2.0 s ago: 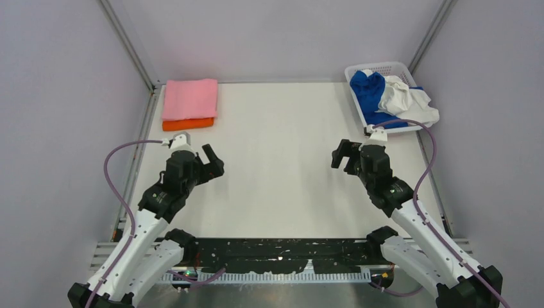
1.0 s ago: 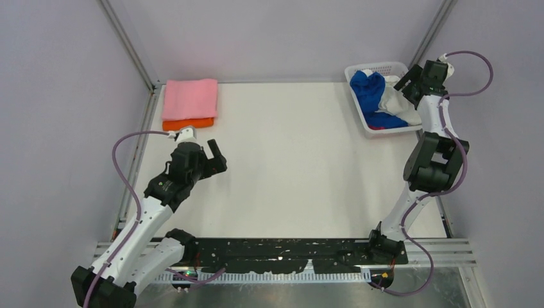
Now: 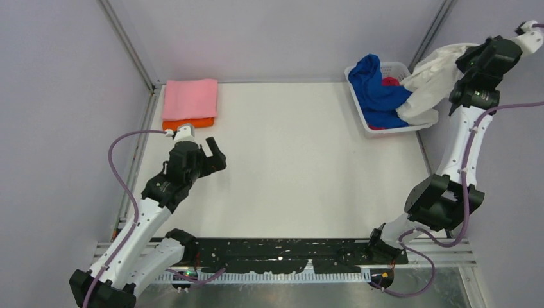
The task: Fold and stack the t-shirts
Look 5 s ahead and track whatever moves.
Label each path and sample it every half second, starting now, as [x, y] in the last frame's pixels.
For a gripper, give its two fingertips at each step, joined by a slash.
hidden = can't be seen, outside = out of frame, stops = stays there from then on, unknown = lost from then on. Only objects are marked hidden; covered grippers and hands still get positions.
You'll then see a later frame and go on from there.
white printed t-shirt: [432, 83] [453, 77] [380, 53] [289, 116] [286, 162] stops
robot's left gripper: [199, 163]/[224, 156] [199, 164]/[223, 156] [199, 166]/[222, 159] [190, 170]/[214, 162] [197, 175]/[221, 167] [224, 173]/[246, 168] [257, 153]/[279, 156] [259, 154]/[272, 157] [255, 149]/[263, 149] [264, 152]/[271, 153] [261, 150]/[261, 150]
robot's right gripper: [468, 50]/[470, 52] [490, 16]/[492, 18] outside [307, 54]/[307, 54] [319, 132]/[341, 133] [325, 161]/[349, 163] [319, 186]/[341, 188] [316, 189]/[337, 191] [310, 199]/[331, 197] [308, 196]/[330, 195] [317, 195]/[323, 195]

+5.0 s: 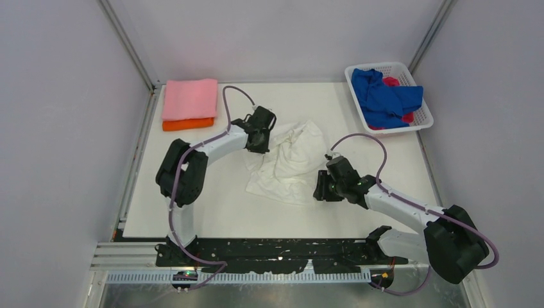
white printed t-shirt: [286, 162] [285, 156] [274, 139] [282, 157] [291, 177] [285, 184] stops
robot's left gripper: [262, 151]/[262, 151] [226, 119]/[227, 119] [155, 112]/[156, 112] [115, 134]/[115, 134] [188, 129]/[189, 129] [183, 134]/[207, 128] [196, 172]/[219, 164] [199, 177]/[222, 168] [199, 176]/[221, 168] [199, 173]/[222, 165] [208, 162]/[221, 157]
robot's right gripper: [314, 196]/[324, 196] [343, 158]/[344, 158] [403, 111]/[405, 112] [445, 112]/[447, 113] [392, 121]/[393, 121] [361, 131]/[387, 137] [292, 194]/[311, 182] [284, 244]/[290, 227] [289, 229]/[291, 226] [295, 206]/[295, 205] [309, 168]/[310, 168]

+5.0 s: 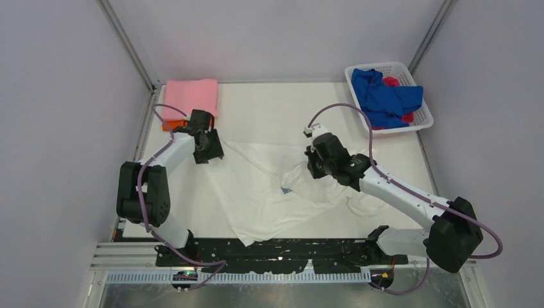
white printed t-shirt: [285, 184] [285, 184] [285, 184] [288, 184] [290, 185] [295, 186] stops
robot's left gripper: [208, 161]/[221, 157] [210, 160]/[221, 157] [214, 160]/[223, 157] [217, 161]/[226, 158] [222, 154]/[230, 151] [230, 168]/[240, 165] [232, 169]/[242, 168] [232, 167]/[242, 167] [231, 168]/[240, 168] [234, 171]/[235, 171] [226, 158]/[227, 158]
robot's right gripper: [309, 168]/[310, 167] [311, 163]/[312, 163] [326, 157]/[327, 156] [350, 150]/[351, 150] [366, 147]/[367, 147] [376, 144]/[377, 144] stops

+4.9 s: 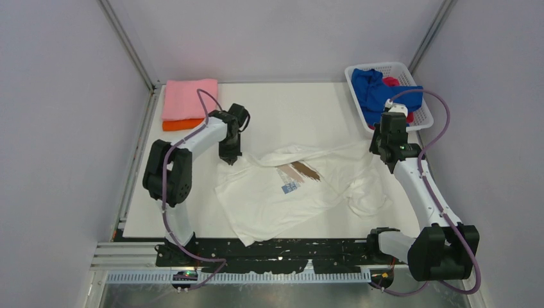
white printed t-shirt: [296, 185] [290, 177] [283, 156] [317, 172] [305, 190] [289, 197] [289, 196] [289, 196] [289, 196] [286, 187] [286, 186]
robot's left gripper: [231, 163]/[231, 163] [208, 134]/[208, 134] [158, 113]/[159, 113] [82, 130]/[83, 130] [164, 101]/[164, 101] [209, 131]/[217, 129] [201, 124]/[223, 115] [224, 151]/[245, 143] [221, 157]/[242, 148] [217, 159]/[238, 151] [214, 155]/[236, 147]
robot's right gripper: [377, 145]/[379, 145] [384, 128]/[386, 128] [438, 94]/[440, 94] outside [466, 46]/[469, 46] [350, 99]/[353, 99] [320, 106]/[342, 102] [318, 130]/[339, 135] [313, 121]/[332, 129] [286, 104]/[305, 106] [297, 107]/[318, 105]

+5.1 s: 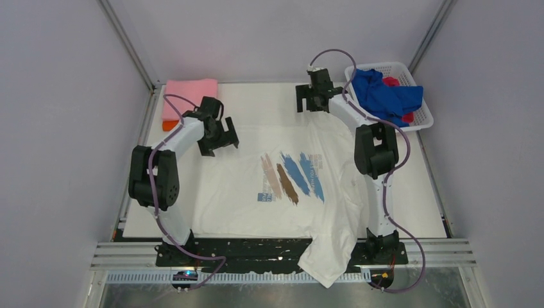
white printed t-shirt: [286, 186] [286, 186] [285, 182] [285, 171] [286, 166] stops
robot's left gripper: [215, 154]/[236, 146] [220, 150]/[240, 139] [217, 147]/[235, 134] [210, 139]/[225, 124] [202, 130]/[219, 116] [218, 161]/[238, 148] [218, 176]/[237, 163] [216, 169]/[234, 155] [199, 179]/[220, 164] [193, 219]/[204, 205] [196, 213]/[201, 206]
robot's right gripper: [300, 109]/[320, 107] [317, 132]/[338, 135] [313, 120]/[333, 124] [311, 107]/[330, 110] [314, 107]/[333, 109] [321, 149]/[343, 151] [328, 159]/[350, 165] [328, 154]/[349, 160] [341, 136]/[363, 144] [340, 144]/[361, 153] [338, 145]/[359, 153]

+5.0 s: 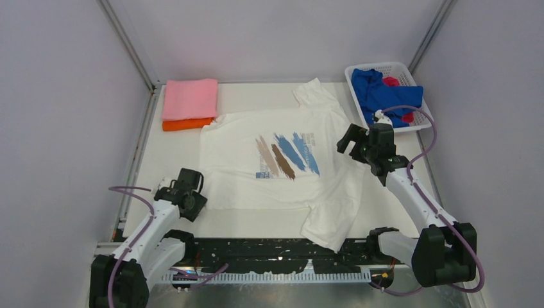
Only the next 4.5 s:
white printed t-shirt: [286, 163] [286, 163] [285, 163] [285, 163] [285, 163] [283, 164] [282, 167] [280, 163] [282, 156] [280, 150]
robot's left gripper: [196, 214]/[202, 206] [194, 205]/[194, 204] [193, 198]/[193, 197] [195, 197]/[195, 197] [195, 198]/[195, 198] [192, 201]/[192, 201] [191, 209]/[192, 209] [194, 194]/[195, 194] [196, 171]/[196, 171] [193, 166]/[194, 165]
robot's right gripper: [338, 145]/[359, 153] [336, 153]/[358, 159] [311, 206]/[331, 198] [322, 246]/[334, 237] [325, 248]/[333, 242] [330, 245]/[331, 244] [329, 250]/[330, 249] [322, 203]/[323, 202] [327, 174]/[328, 174] [331, 150]/[332, 150]

